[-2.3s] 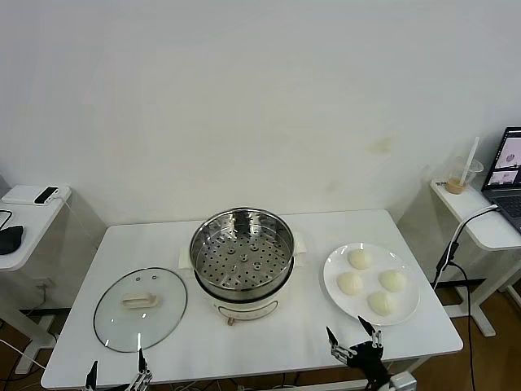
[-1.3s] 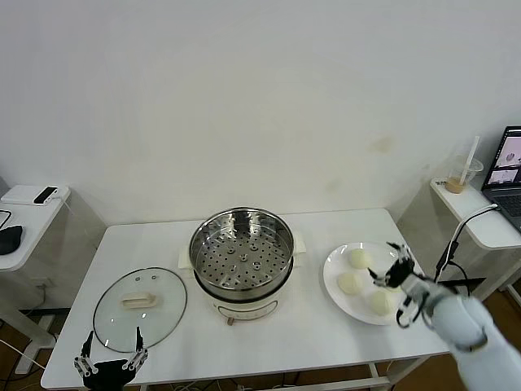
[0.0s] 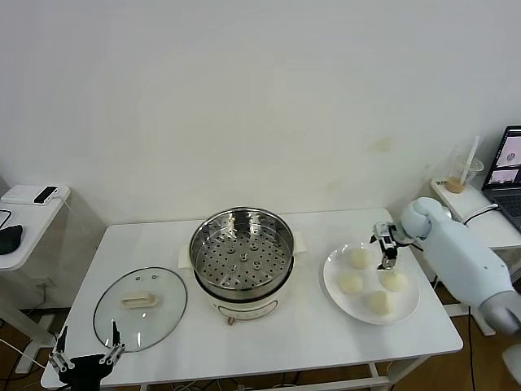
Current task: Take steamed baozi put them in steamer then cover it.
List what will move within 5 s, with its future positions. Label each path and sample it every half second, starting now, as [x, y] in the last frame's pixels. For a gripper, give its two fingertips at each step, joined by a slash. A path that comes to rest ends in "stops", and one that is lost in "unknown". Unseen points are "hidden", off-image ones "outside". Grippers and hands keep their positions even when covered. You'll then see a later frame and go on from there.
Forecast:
white baozi: [360, 259] [360, 259] [358, 257] [350, 236] [342, 216] [319, 212] [287, 218] [254, 225] [240, 231] stops
robot's left gripper: [66, 328]/[112, 323] [64, 328]/[111, 323] [64, 328]/[111, 323] [68, 327]/[113, 322] [68, 325]/[114, 320] [61, 321]/[107, 316] [53, 322]/[100, 316] [47, 323]/[95, 316] [44, 324]/[92, 317] [44, 321]/[93, 314] [46, 309]/[95, 304]
robot's right gripper: [369, 245]/[374, 269] [360, 249]/[364, 271] [363, 251]/[366, 270] [368, 234]/[371, 254] [341, 201]/[346, 222] [276, 192]/[285, 213] [241, 211]/[256, 228] [233, 222]/[252, 233] [228, 227]/[250, 238] [231, 207]/[255, 224] [300, 191]/[316, 218]

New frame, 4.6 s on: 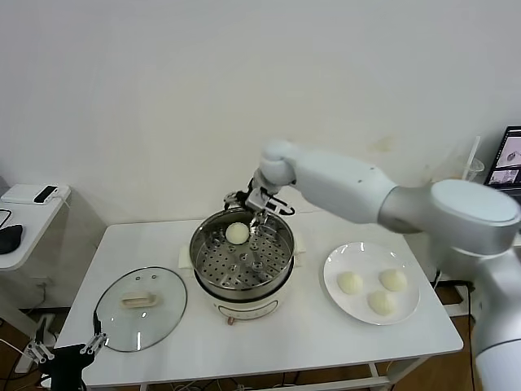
white baozi: [350, 283] [350, 283] [350, 283] [350, 283] [350, 283] [350, 283] [354, 276] [350, 255] [306, 224] [258, 218] [222, 239]
robot's left gripper: [44, 318]/[93, 311] [48, 308]/[96, 302] [47, 303]/[94, 299] [43, 306]/[91, 301] [41, 307]/[89, 302] [42, 306]/[90, 301] [40, 306]/[89, 301] [40, 302]/[90, 297] [44, 296]/[93, 293] [37, 294]/[86, 290] [32, 294]/[83, 289]
robot's right gripper: [240, 199]/[263, 219] [316, 198]/[330, 226] [359, 243]/[369, 272] [361, 267]/[370, 295] [354, 272]/[361, 298] [352, 273]/[356, 294] [355, 269]/[359, 286] [357, 234]/[361, 252] [307, 196]/[310, 216] [240, 213]/[243, 233] [223, 234]/[224, 253]

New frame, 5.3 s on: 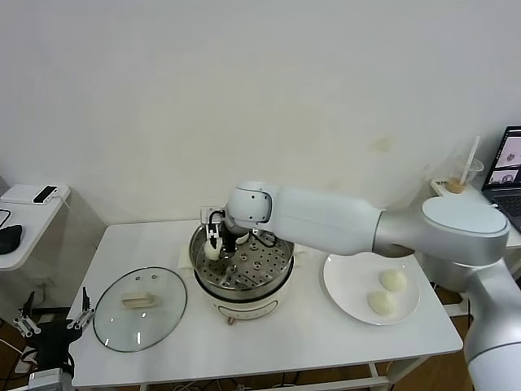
white baozi: [382, 303] [382, 303] [382, 303] [382, 303] [382, 303] [382, 303] [382, 303] [382, 301] [384, 290] [360, 241] [303, 210]
robot's left gripper: [32, 294]/[82, 289] [31, 293]/[82, 288] [32, 290]/[82, 285] [41, 290]/[90, 286] [44, 293]/[92, 289] [42, 296]/[90, 292] [39, 297]/[87, 293] [39, 297]/[87, 293] [38, 296]/[86, 292] [38, 295]/[86, 291] [31, 298]/[80, 294]
robot's right gripper: [221, 240]/[222, 259] [224, 240]/[224, 266] [249, 219]/[253, 249] [329, 228]/[339, 259] [376, 262]/[388, 293] [392, 285]/[404, 314] [385, 288]/[394, 317] [383, 292]/[390, 314] [384, 282]/[390, 301] [359, 226]/[363, 246] [294, 194]/[301, 215]

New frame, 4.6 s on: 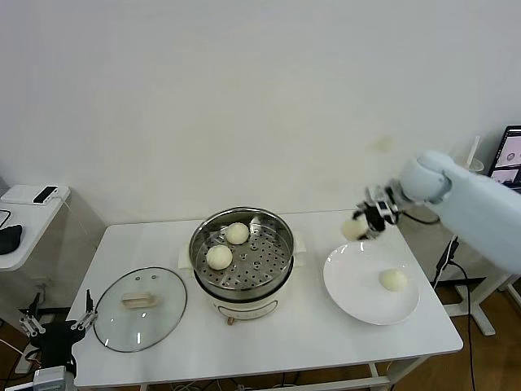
white baozi: [354, 229] [290, 205] [249, 248] [246, 267] stops
robot's left gripper: [38, 295]/[86, 291] [29, 298]/[78, 293] [20, 302]/[71, 296] [14, 303]/[66, 296] [15, 302]/[66, 296] [15, 300]/[67, 293] [21, 294]/[71, 288] [36, 289]/[84, 285] [38, 290]/[85, 288] stops
robot's right gripper: [348, 213]/[353, 233] [282, 199]/[290, 219] [244, 241]/[257, 259] [238, 261]/[256, 273] [236, 263]/[260, 276] [233, 243]/[260, 261] [270, 208]/[288, 235] [354, 216]/[363, 246] [396, 243]/[403, 271] [398, 262]/[403, 289] [395, 270]/[400, 292]

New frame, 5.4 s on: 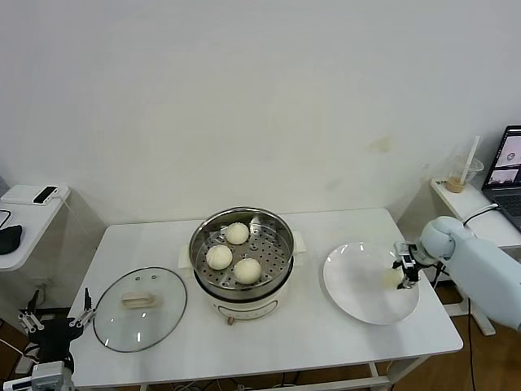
white baozi: [393, 279] [377, 243] [325, 216] [285, 222] [262, 239] [261, 241] stops
robot's left gripper: [36, 292]/[85, 289] [40, 288]/[88, 285] [40, 286]/[88, 284] [35, 285]/[84, 282] [33, 284]/[82, 281] [31, 284]/[80, 281] [33, 285]/[81, 282] [41, 286]/[88, 283] [50, 285]/[96, 285] [73, 293]/[105, 307] [116, 294]/[130, 313]
robot's right gripper: [396, 270]/[400, 288] [385, 234]/[389, 253] [320, 198]/[325, 219] [274, 216]/[279, 238] [267, 228]/[269, 248] [264, 229]/[265, 252] [266, 213]/[266, 242] [274, 203]/[265, 233] [323, 198]/[299, 222] [398, 238]/[364, 250] [439, 261]/[401, 268]

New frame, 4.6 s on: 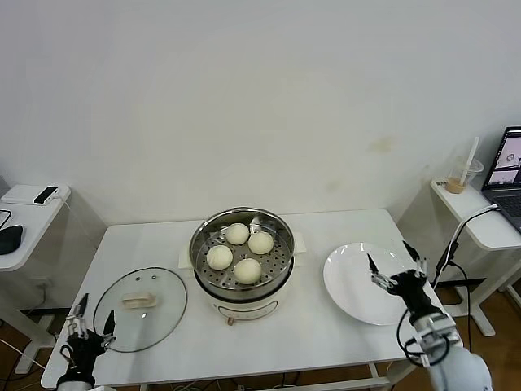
glass lid with cream handle: [140, 310] [140, 310] [140, 310] [139, 308] [133, 305] [113, 291] [104, 268] [128, 252] [171, 246] [204, 241] [230, 243]
robot's left gripper: [84, 295]/[111, 310] [120, 292]/[131, 312] [123, 281]/[132, 301] [128, 271]/[135, 290] [130, 274]/[133, 282] [115, 267]/[116, 269] [87, 240]/[88, 242] [110, 218]/[111, 221] [160, 217]/[161, 219] [194, 211]/[195, 213] [223, 211]/[224, 214]
robot's right gripper: [408, 243]/[374, 254] [443, 265]/[404, 272] [449, 285]/[409, 289] [452, 293]/[413, 297] [445, 294]/[407, 297] [435, 291]/[397, 296] [427, 288]/[390, 294] [414, 287]/[378, 295] [389, 285]/[356, 295] [371, 290]/[340, 301] [366, 294]/[336, 305]

